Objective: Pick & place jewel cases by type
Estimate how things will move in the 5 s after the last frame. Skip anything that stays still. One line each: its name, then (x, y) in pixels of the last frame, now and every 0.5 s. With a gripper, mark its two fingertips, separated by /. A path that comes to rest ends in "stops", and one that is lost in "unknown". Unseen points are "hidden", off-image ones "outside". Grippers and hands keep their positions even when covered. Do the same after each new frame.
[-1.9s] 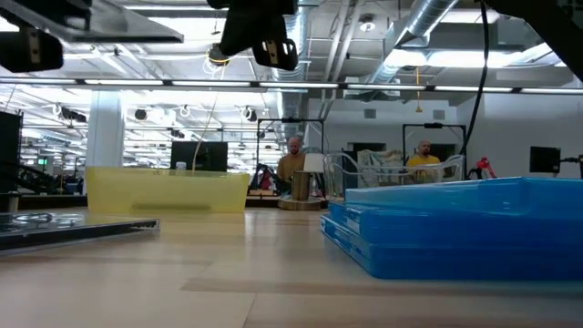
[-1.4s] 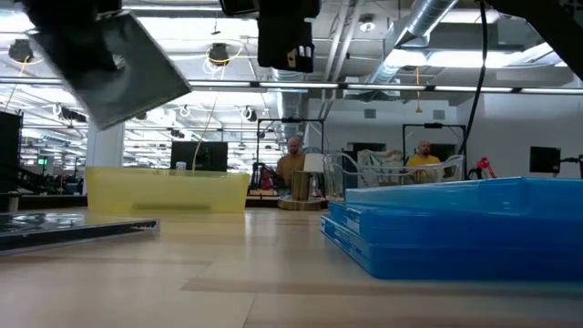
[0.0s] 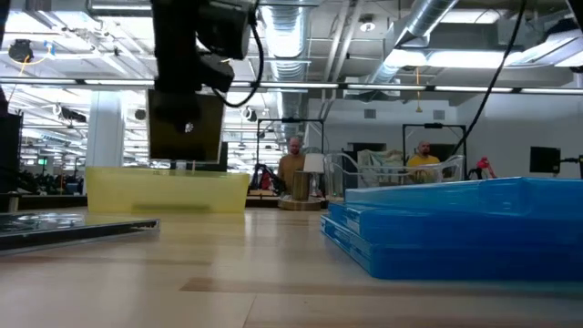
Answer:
black and clear CD jewel case: (185, 126) (182, 144) (180, 162) (178, 180) (175, 193) (173, 202) stops
robot's left gripper: (178, 130)/(178, 131) (170, 154)/(170, 155) (176, 165)/(176, 169) (173, 165)/(173, 175) (165, 180)/(165, 187) (179, 148)/(184, 146) (182, 41)/(186, 20) (111, 87)/(121, 61) (28, 134)/(45, 114) outside outside
robot's right gripper: outside outside outside outside outside outside outside (331, 19)/(331, 19) (273, 63)/(273, 63) (207, 101)/(207, 101) (179, 158)/(179, 158)

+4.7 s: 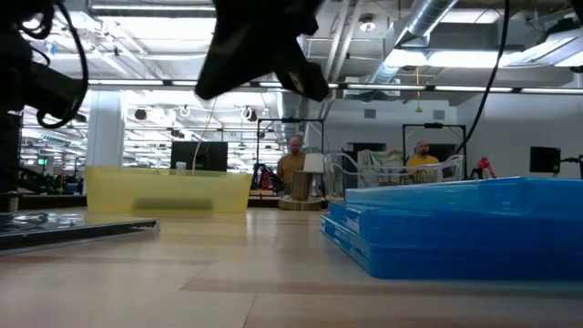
black and clear CD jewel case: (56, 230) (56, 230) (58, 231) (60, 231) (65, 234) (67, 234) (67, 234) (67, 229) (66, 210) stops
robot's left gripper: outside outside outside outside outside outside outside outside outside/(12, 115) (4, 149)/(19, 117) (12, 152)/(25, 121)
robot's right gripper: (204, 103)/(204, 103) (178, 195)/(178, 195) (158, 209)/(158, 209) (153, 239)/(153, 239) (132, 259)/(132, 259) (132, 260)/(132, 260) (125, 257)/(125, 257) (126, 255)/(126, 255) stops

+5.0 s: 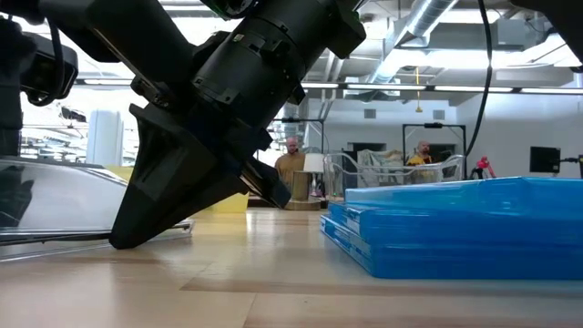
black and clear CD jewel case: (67, 210) (21, 167) hidden hidden hidden hidden hidden hidden (53, 231) stops
robot's left gripper: (12, 152)/(25, 121) (14, 84)/(27, 41) (74, 16)/outside (14, 41)/(18, 24) outside outside outside outside (22, 172)/(22, 172) outside outside
robot's right gripper: (128, 252)/(128, 252) (128, 252)/(128, 252) (122, 235)/(122, 235) (122, 235)/(122, 235) (120, 235)/(120, 235) (122, 237)/(122, 237) (122, 239)/(122, 239) (131, 195)/(131, 195) (166, 205)/(166, 205) (163, 203)/(163, 203) (162, 203)/(162, 203)

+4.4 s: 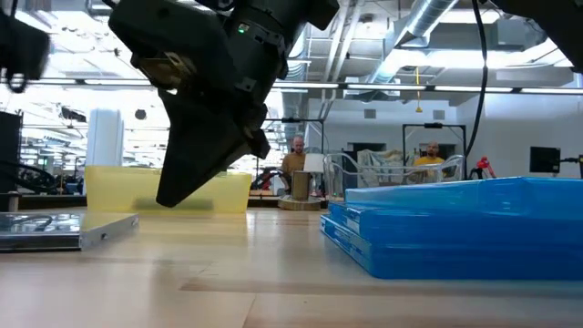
black and clear CD jewel case: (53, 231) (53, 231) (53, 231) (53, 231) (55, 231) (55, 231) (53, 231) (54, 228) (59, 225) (71, 208) (79, 196)
robot's left gripper: outside outside outside outside outside outside outside outside outside (9, 194)/outside (33, 185)/outside
robot's right gripper: (166, 205)/(166, 205) (162, 202)/(162, 202) (174, 208)/(175, 208) (171, 209)/(181, 207) (160, 208)/(170, 202) (151, 254)/(163, 239) (110, 241)/(130, 230) (111, 235)/(130, 224) (124, 228)/(139, 217) (153, 211)/(161, 203) (169, 199)/(174, 193)

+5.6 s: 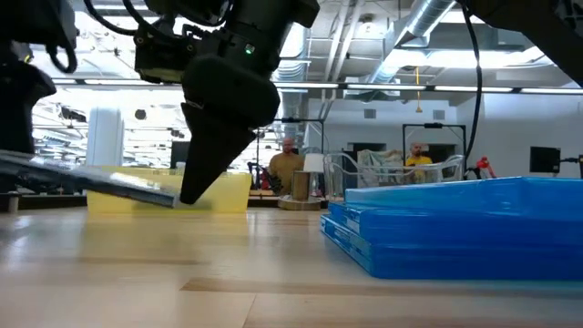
black and clear CD jewel case: (84, 178) (100, 161) (106, 160) (104, 160) (104, 160) (86, 177) (57, 204) (55, 212) (56, 212) (59, 213) (72, 217)
robot's left gripper: (56, 162)/(27, 160) (76, 153)/(58, 155) (83, 154)/(66, 158) (83, 154)/(67, 159) (83, 154)/(67, 159) (93, 152)/(82, 155) (134, 132)/(137, 133) (132, 137)/(137, 136) (60, 168)/(79, 167) (31, 213)/(43, 216) (75, 209)/(81, 201)
robot's right gripper: (179, 197)/(182, 191) (191, 170)/(195, 170) (192, 169)/(195, 168) (191, 169)/(194, 168) (191, 169)/(193, 168) (197, 172)/(198, 170) (155, 119)/(164, 122) (141, 102)/(157, 112) (137, 112)/(164, 137) (132, 114)/(160, 138) (171, 135)/(193, 158)

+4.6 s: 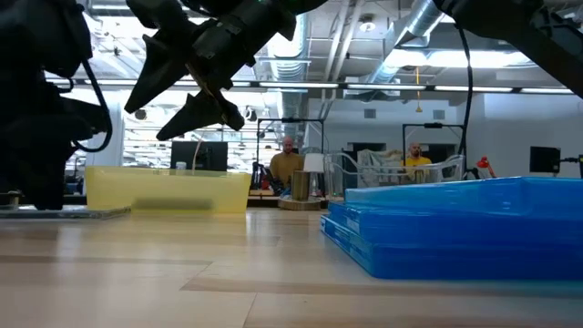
black and clear CD jewel case: (59, 213) (75, 218) (82, 220) (82, 220) (82, 220) (89, 221) (92, 221) (78, 221) (74, 220) (65, 193) (62, 193)
robot's left gripper: (36, 214)/(47, 217) (74, 210)/(79, 201) (72, 182)/(83, 168) outside/(9, 179) outside/(5, 198) outside/(7, 221) outside/(43, 207) outside/(44, 212) (25, 231)/(67, 209) (53, 205)/(86, 183) (56, 197)/(88, 172)
robot's right gripper: (131, 112)/(159, 138) (194, 145)/(210, 165) (183, 148)/(204, 169) (167, 173)/(197, 196) (171, 181)/(203, 199) (171, 202)/(208, 221) (160, 199)/(199, 220) (145, 209)/(187, 232) (122, 199)/(166, 230) (41, 71)/(78, 131) (59, 116)/(94, 161)

